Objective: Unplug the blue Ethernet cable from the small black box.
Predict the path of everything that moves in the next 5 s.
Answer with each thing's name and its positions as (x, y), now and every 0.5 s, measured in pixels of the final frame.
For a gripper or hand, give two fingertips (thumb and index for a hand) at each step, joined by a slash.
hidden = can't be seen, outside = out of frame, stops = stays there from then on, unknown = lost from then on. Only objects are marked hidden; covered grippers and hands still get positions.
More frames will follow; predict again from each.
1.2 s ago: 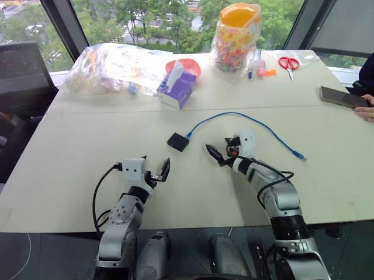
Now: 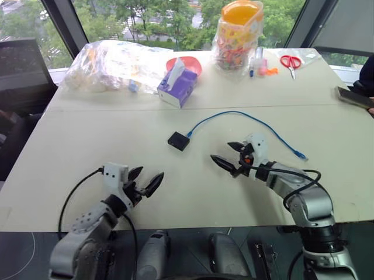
small black box: (178, 141) (178, 140) (175, 140) (172, 140) (173, 139) (180, 134) (183, 131) (181, 127) (178, 128) (175, 133) (171, 137)
dark smartphone: (356, 98) (363, 90) (362, 86) (358, 83) (356, 82) (358, 82) (359, 83) (360, 83) stops
left gripper: (143, 167)/(164, 172) (131, 150)/(151, 156) (129, 144)/(149, 151) (122, 148)/(145, 153) (118, 144)/(142, 148) (123, 130)/(146, 134) (143, 124)/(163, 130) (162, 129)/(178, 138) (164, 128)/(178, 137) (165, 131)/(174, 137) (167, 134)/(170, 138)
right gripper: (227, 143)/(210, 155) (207, 126)/(200, 149) (185, 123)/(190, 143) (177, 128)/(186, 139) (180, 131)/(185, 136) (189, 131)/(191, 134) (192, 130)/(192, 133) (192, 123)/(192, 127) (192, 124)/(192, 131) (196, 127)/(196, 141) (200, 129)/(199, 151)
human hand: (370, 98)/(369, 110) (372, 96)/(368, 101) (369, 93)/(366, 98) (367, 88)/(361, 92) (367, 85)/(358, 88) (369, 86)/(360, 89) (371, 87)/(362, 89) (371, 88)/(363, 90) (372, 89)/(364, 90) stops

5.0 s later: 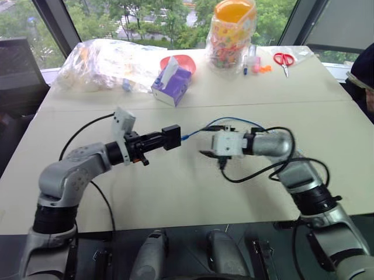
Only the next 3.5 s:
small black box: (171, 137) (171, 142) (172, 142) (173, 142) (173, 140) (175, 130) (177, 121) (177, 115)
blue Ethernet cable: (244, 124) (244, 130) (246, 133) (247, 134) (249, 134) (262, 130) (274, 127) (280, 126)
dark smartphone: (362, 83) (363, 82) (365, 81) (367, 76) (367, 72) (367, 74) stops
left gripper: (167, 134)/(170, 138) (165, 138)/(167, 143) (166, 137)/(168, 143) (166, 136)/(169, 143) (167, 135)/(170, 142) (171, 126)/(173, 133) (174, 117)/(177, 124) (174, 113)/(178, 118)
right gripper: (200, 129)/(199, 151) (195, 132)/(196, 150) (189, 137)/(190, 150) (187, 143)/(187, 150) (189, 141)/(188, 146) (206, 125)/(198, 132) (223, 109)/(209, 118) (228, 105)/(213, 113)
human hand: (372, 89)/(366, 90) (372, 87)/(367, 90) (372, 87)/(369, 90) (372, 79)/(365, 83) (372, 72)/(363, 77) (372, 74)/(363, 79) stops

